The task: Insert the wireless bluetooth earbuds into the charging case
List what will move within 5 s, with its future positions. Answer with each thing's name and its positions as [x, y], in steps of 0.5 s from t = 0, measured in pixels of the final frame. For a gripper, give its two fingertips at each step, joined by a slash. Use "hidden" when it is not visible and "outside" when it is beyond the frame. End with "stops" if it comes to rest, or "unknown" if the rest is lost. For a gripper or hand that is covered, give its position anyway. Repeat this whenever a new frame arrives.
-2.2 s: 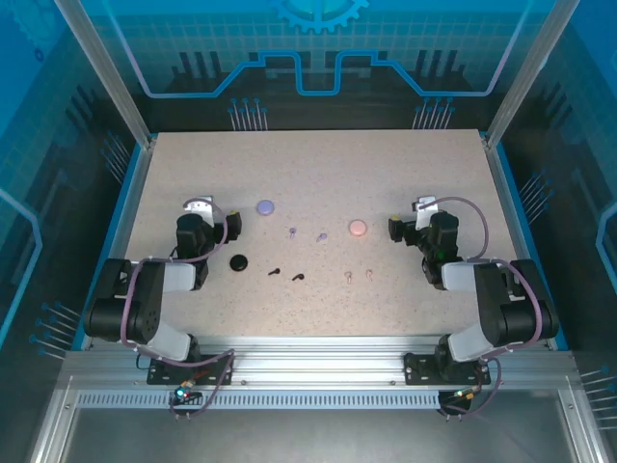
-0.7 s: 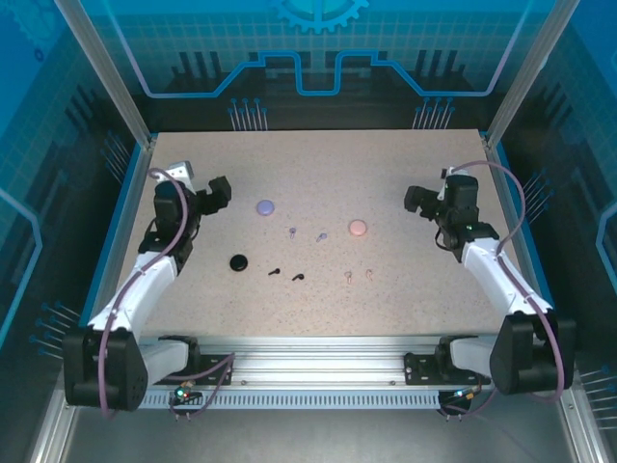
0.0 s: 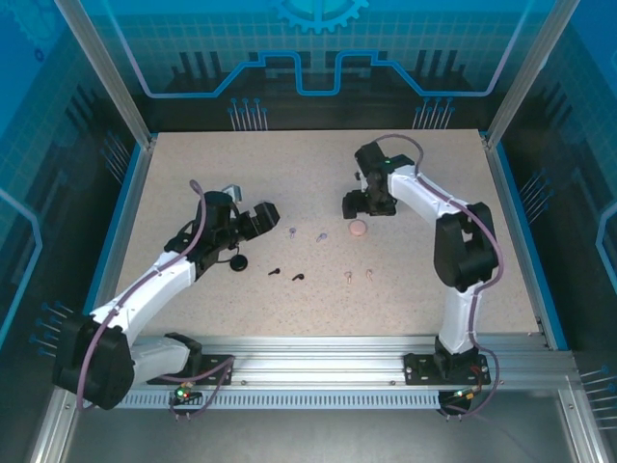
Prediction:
pink charging case: [358, 228] [358, 228] [358, 228] [358, 228] [358, 228] [356, 228] [347, 218] [347, 215] stops
robot's left gripper: [248, 225]/[274, 213] [251, 228]/[277, 216] [253, 229]/[279, 217] [256, 229]/[282, 218] [258, 229]/[284, 217] [263, 225]/[288, 214] [296, 229]/[319, 222] [319, 225]/[335, 222] [333, 213]/[345, 211] [339, 211]/[349, 209] [338, 219]/[349, 217]
robot's right gripper: [351, 215]/[377, 214] [346, 227]/[371, 223] [348, 229]/[370, 225] [348, 232]/[369, 228] [348, 232]/[367, 227] [348, 232]/[362, 231] [339, 208]/[350, 218] [345, 203]/[353, 216] stops

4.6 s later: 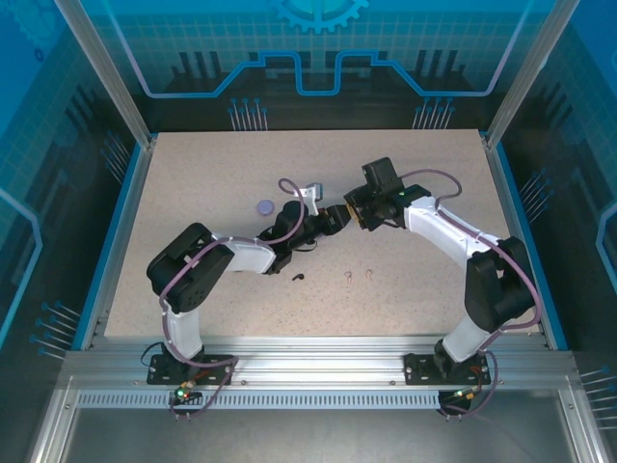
pink charging case: [351, 213] [350, 212] [349, 212] [348, 212] [345, 210] [340, 206] [331, 202] [336, 208] stops
robot's left gripper: [340, 212]/[350, 210] [334, 223]/[346, 221] [336, 216]/[347, 214] [342, 212]/[351, 210] [345, 211]/[349, 210] [346, 210]/[349, 209] [329, 204]/[332, 204] [335, 213]/[338, 213] [336, 211]/[338, 210] stops
robot's right gripper: [348, 202]/[355, 215] [346, 204]/[353, 217] [346, 204]/[353, 217] [344, 203]/[351, 216] [344, 203]/[351, 216] [344, 193]/[356, 215] [372, 194]/[389, 208] [348, 214]/[363, 216] [343, 210]/[357, 212] [354, 212]/[368, 216] [353, 212]/[363, 213]

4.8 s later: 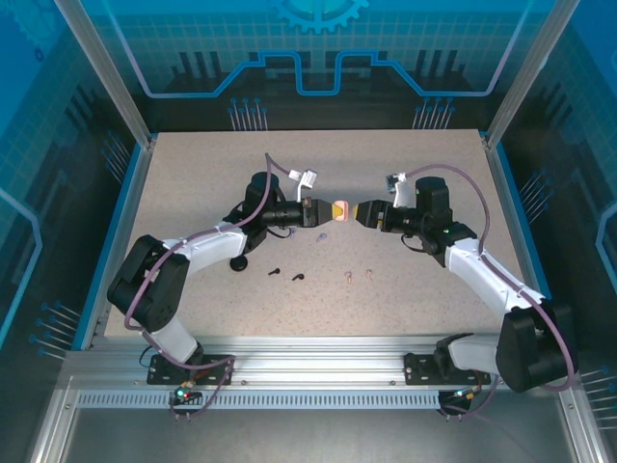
pink charging case: [339, 210] [341, 210] [342, 209] [344, 207] [347, 199] [347, 204] [339, 213] [336, 212] stops
robot's left gripper: [338, 212]/[340, 212] [340, 208]/[342, 208] [341, 211]/[343, 211] [342, 210]/[344, 210] [326, 207]/[339, 205] [322, 191]/[336, 199] [322, 213]/[331, 218] [328, 211]/[335, 214] [331, 214]/[336, 216] stops
robot's right gripper: [354, 210]/[366, 212] [350, 214]/[359, 215] [348, 215]/[354, 216] [349, 212]/[349, 212] [355, 200]/[355, 200] [356, 204]/[356, 204] [348, 212]/[348, 212] [344, 210]/[344, 210] [343, 208]/[343, 208] [343, 207]/[343, 207] [348, 200]/[358, 195]

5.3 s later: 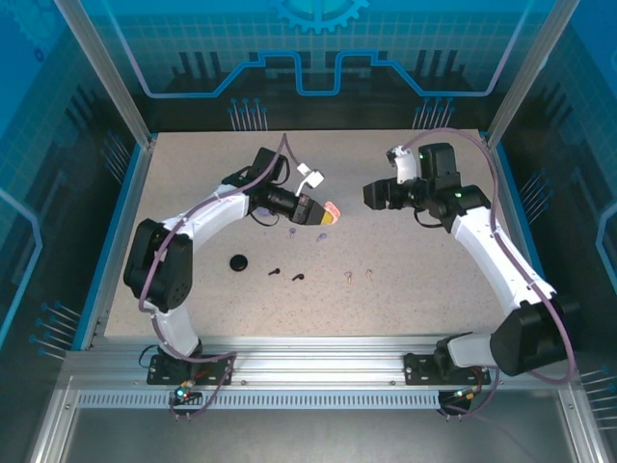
pink charging case: [330, 213] [316, 205] [308, 208] [300, 200] [292, 192] [290, 191] [289, 191] [289, 191] [289, 191] [291, 192] [299, 194]
robot's left gripper: [328, 219]/[330, 220] [316, 211]/[318, 213] [308, 213]/[312, 217] [294, 197]/[299, 200] [292, 195]/[296, 198] [291, 195]/[295, 198] [291, 195]/[295, 199] [291, 195]/[295, 199] [291, 196]/[295, 199] [292, 197]/[297, 201] [295, 199]/[299, 203]
robot's right gripper: [365, 192]/[385, 188] [381, 203]/[413, 207] [356, 241]/[381, 241] [343, 272]/[359, 269] [341, 271]/[354, 270] [342, 273]/[353, 272] [342, 273]/[353, 272] [343, 275]/[353, 274] [344, 274]/[351, 273] [347, 273]/[352, 272] [352, 239]/[357, 239]

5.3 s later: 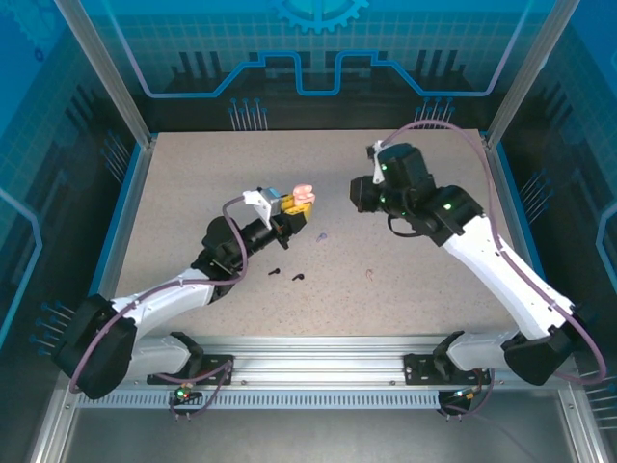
pink charging case: [304, 195] [327, 187] [335, 183] [335, 182] [336, 181] [337, 180] [337, 180] [338, 179] stops
robot's left gripper: [304, 200]/[308, 204] [333, 191]/[337, 196] [339, 186]/[342, 192] [338, 185]/[342, 191] [339, 184]/[343, 189] stops
robot's right gripper: [355, 187]/[361, 187] [342, 161]/[348, 159] [336, 173]/[341, 170] [336, 172]/[341, 169] [339, 172]/[343, 170] [340, 170]/[344, 168] [340, 170]/[344, 167] [339, 170]/[343, 168] [338, 176]/[342, 174] [334, 179]/[345, 173] [369, 161]/[394, 158]

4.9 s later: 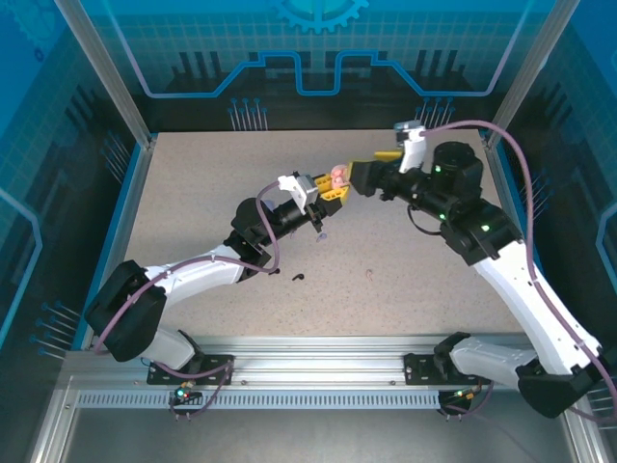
pink charging case: [341, 176] [336, 177] [329, 180] [326, 183] [325, 183] [325, 183] [325, 183] [325, 184] [327, 185] [330, 185] [332, 183]
pink earbud: [340, 179] [335, 180] [327, 183] [324, 186] [323, 186] [323, 186] [323, 186] [323, 187] [325, 188] stops
pink earbud: [369, 275] [369, 275] [369, 275] [369, 275] [369, 275] [369, 275] [369, 275] [371, 227] [368, 177] [347, 173] [340, 180]
robot's left gripper: [342, 181]/[346, 186] [337, 184]/[341, 189] [330, 185]/[335, 191] [326, 187]/[330, 193] [326, 187]/[330, 193] [326, 187]/[330, 193] [326, 187]/[330, 193] [326, 188]/[330, 194] [328, 189]/[332, 195] [332, 190]/[336, 195] [333, 188]/[337, 194]
robot's right gripper: [351, 163]/[375, 156] [379, 220]/[403, 227] [368, 263]/[386, 267] [363, 268]/[376, 270] [363, 267]/[374, 269] [364, 270]/[373, 271] [367, 269]/[371, 270] [369, 231]/[373, 232] [375, 162]/[378, 163] [349, 163]/[351, 163] [343, 171]/[345, 171]

